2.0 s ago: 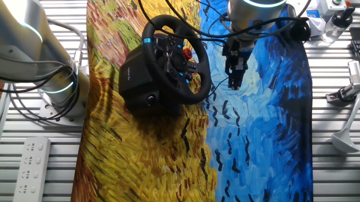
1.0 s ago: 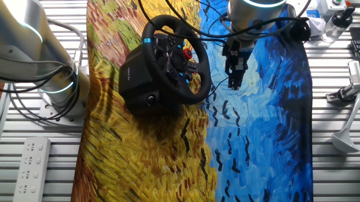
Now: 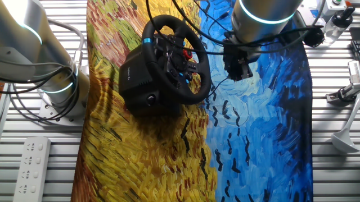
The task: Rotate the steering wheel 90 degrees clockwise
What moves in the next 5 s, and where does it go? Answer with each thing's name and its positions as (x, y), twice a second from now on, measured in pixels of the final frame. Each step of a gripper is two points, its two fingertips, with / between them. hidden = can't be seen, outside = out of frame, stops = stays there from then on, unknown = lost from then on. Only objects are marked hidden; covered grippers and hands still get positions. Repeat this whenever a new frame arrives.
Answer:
black two-finger robot gripper: (231, 79)/(235, 80) (230, 77)/(234, 78) (228, 74)/(232, 75) (227, 73)/(231, 74) (227, 72)/(230, 74) (226, 71)/(229, 73) (226, 71)/(229, 73) (227, 71)/(229, 73) (226, 70)/(229, 73) (226, 70)/(229, 72) (219, 67)/(222, 70)

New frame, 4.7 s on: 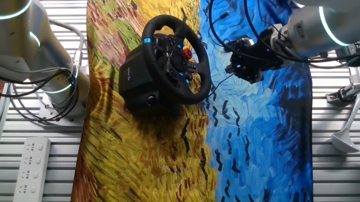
black two-finger robot gripper: (226, 70)/(228, 72) (215, 66)/(217, 68) (202, 60)/(205, 64) (191, 51)/(195, 59) (189, 48)/(194, 58) (189, 48)/(194, 58) (188, 48)/(193, 58) (187, 47)/(194, 59) (184, 46)/(194, 60) (176, 41)/(188, 56) (167, 35)/(179, 51)

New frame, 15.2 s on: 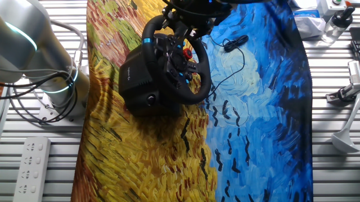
black two-finger robot gripper: (163, 27)/(175, 44) (163, 26)/(175, 44) (164, 31)/(176, 47) (164, 32)/(176, 47) (164, 32)/(176, 47) (164, 30)/(175, 46) (163, 29)/(174, 45) (165, 30)/(177, 46) (166, 34)/(180, 50) (167, 39)/(182, 53) (169, 46)/(182, 59)

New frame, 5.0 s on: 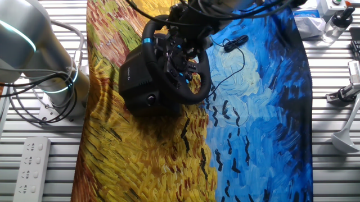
black two-finger robot gripper: (169, 46)/(182, 59) (170, 48)/(182, 60) (170, 47)/(182, 59) (170, 48)/(182, 59) (168, 43)/(180, 56) (167, 36)/(179, 51) (165, 32)/(178, 48) (165, 32)/(178, 48) (165, 35)/(179, 49) (164, 37)/(180, 50) (164, 39)/(181, 51)

